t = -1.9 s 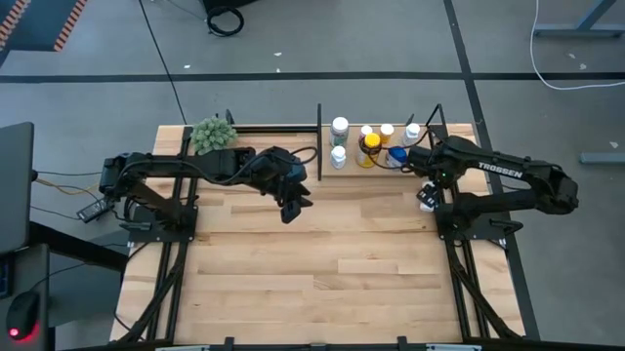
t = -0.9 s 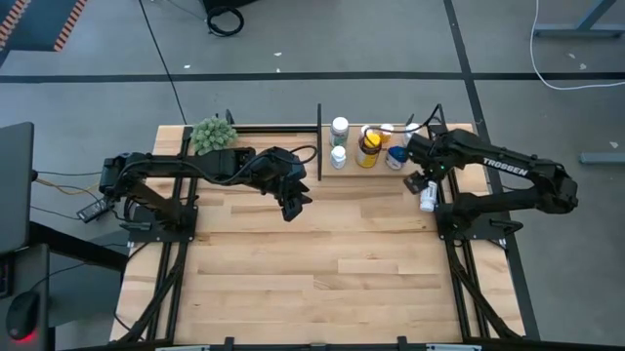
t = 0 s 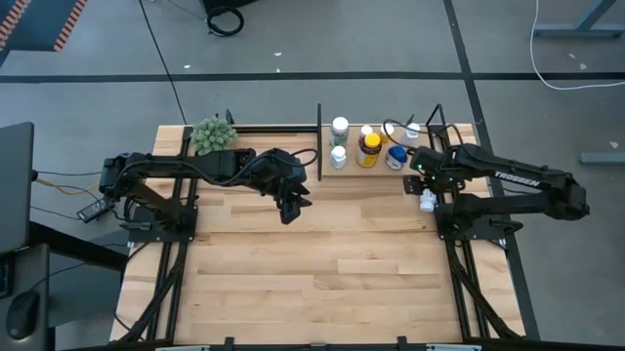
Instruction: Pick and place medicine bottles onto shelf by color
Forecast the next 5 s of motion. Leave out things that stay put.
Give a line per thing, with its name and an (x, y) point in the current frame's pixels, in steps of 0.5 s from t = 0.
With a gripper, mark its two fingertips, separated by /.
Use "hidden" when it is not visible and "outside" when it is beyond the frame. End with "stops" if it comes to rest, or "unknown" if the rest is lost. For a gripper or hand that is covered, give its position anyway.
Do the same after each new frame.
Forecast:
robot's right gripper: (415, 193)/(431, 192) (421, 191)/(435, 190) (424, 189)/(437, 188) (419, 180)/(432, 181) (425, 183)/(437, 183) (426, 185)/(439, 185) (424, 189)/(437, 189) (419, 191)/(434, 192) (418, 190)/(434, 191) (420, 183)/(436, 183) (414, 168)/(429, 163)

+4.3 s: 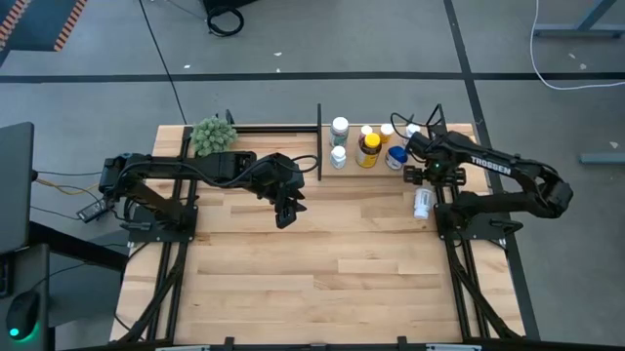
robot's right gripper: (420, 186)/(436, 187) (415, 172)/(430, 167) (408, 181)/(423, 175) (412, 215)/(420, 201) (405, 219)/(416, 208) (421, 224)/(437, 219) (416, 216)/(433, 217) (415, 212)/(432, 214) (415, 214)/(431, 216) (415, 216)/(430, 218) (408, 221)/(421, 222)

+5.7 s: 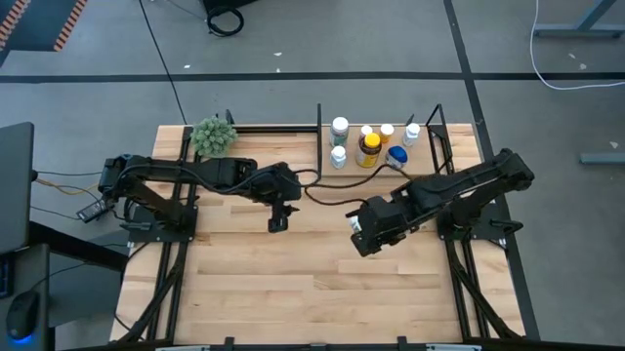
white medicine bottle with printed label: (359, 226) (344, 225) (329, 221) (332, 215) (332, 216) (333, 217) (376, 260) (418, 303) (433, 318) stops
robot's left gripper: (298, 198)/(299, 210) (331, 188)/(331, 202) (334, 195)/(334, 207) (330, 197)/(330, 209) (331, 196)/(331, 209) (331, 193)/(331, 205) (321, 186)/(322, 197) (308, 186)/(308, 198) (309, 187)/(310, 198) (309, 193)/(309, 204) (310, 203)/(311, 214)
robot's right gripper: (367, 250)/(380, 245) (352, 249)/(363, 242) (336, 238)/(345, 231) (338, 215)/(347, 209) (338, 214)/(346, 209) (334, 209)/(341, 204) (341, 215)/(345, 212) (399, 266)/(404, 260) (417, 315)/(434, 306) (426, 324)/(440, 313) (436, 328)/(445, 313)

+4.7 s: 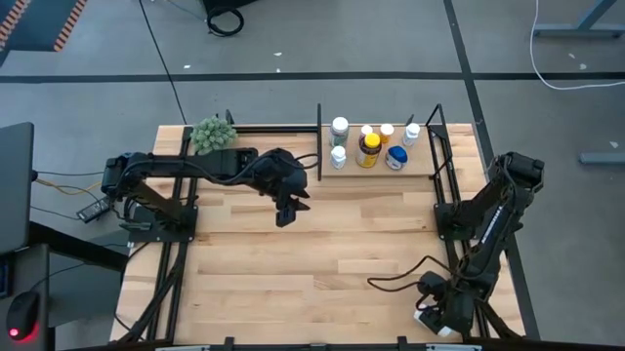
white medicine bottle with printed label: (434, 322) (431, 321) (425, 310) (399, 266) (378, 243) (357, 220) (341, 202) (340, 202) (340, 201) (341, 193) (344, 175)
robot's left gripper: (309, 197)/(309, 208) (312, 205)/(314, 216) (318, 204)/(320, 214) (327, 203)/(327, 215) (339, 195)/(336, 216) (334, 189)/(331, 209) (337, 185)/(336, 206) (342, 194)/(340, 214) (342, 190)/(342, 208) (340, 188)/(342, 200) (339, 163)/(341, 169)
robot's right gripper: (435, 325)/(447, 312) (437, 332)/(445, 316) (428, 323)/(435, 310) (394, 277)/(400, 264) (355, 227)/(360, 213) (340, 223)/(344, 210) (338, 218)/(342, 205) (336, 219)/(340, 206) (337, 219)/(341, 207) (337, 218)/(343, 204) (342, 190)/(350, 178)

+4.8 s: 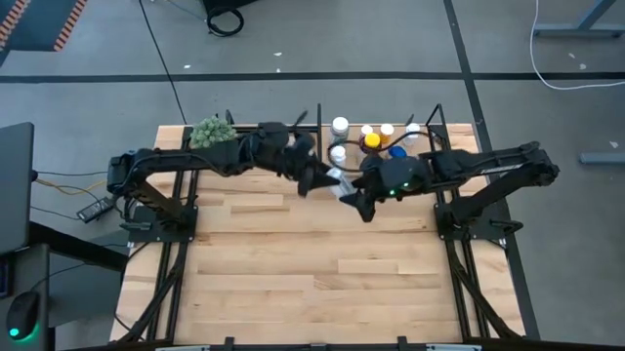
white medicine bottle with printed label: (341, 184) (348, 161) (349, 134) (350, 123) (349, 122) (349, 124) (348, 124) (346, 125) (356, 119) (380, 130) (404, 140)
robot's left gripper: (337, 173)/(339, 182) (341, 152)/(342, 157) (341, 127)/(340, 129) (339, 117)/(337, 119) (339, 116)/(336, 118) (339, 119)/(336, 121) (340, 119)/(336, 121) (340, 119)/(336, 121) (336, 110)/(334, 113) (329, 110)/(323, 113) (328, 115)/(322, 119)
robot's right gripper: (339, 203)/(346, 190) (349, 177)/(357, 165) (358, 147)/(366, 136) (361, 131)/(371, 122) (360, 132)/(368, 124) (360, 131)/(367, 124) (359, 132)/(363, 126) (358, 133)/(362, 127) (368, 127)/(373, 122) (404, 135)/(414, 131) (412, 141)/(426, 141)

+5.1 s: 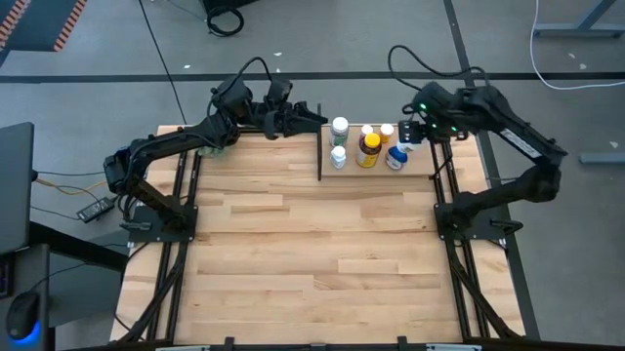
white medicine bottle with printed label: (409, 142) (416, 137) (424, 143) (425, 147) (424, 148) (422, 156) stops
robot's left gripper: (327, 120)/(321, 123) (310, 128)/(301, 132) (305, 120)/(297, 123) stops
robot's right gripper: (410, 139)/(424, 139) (413, 133)/(426, 132) (420, 138)/(433, 135) (426, 146)/(436, 138) (425, 149)/(427, 137) (424, 167)/(423, 156) (419, 157)/(420, 145) (423, 166)/(423, 155) (420, 158)/(421, 147) (420, 159)/(421, 145) (419, 155)/(423, 139)

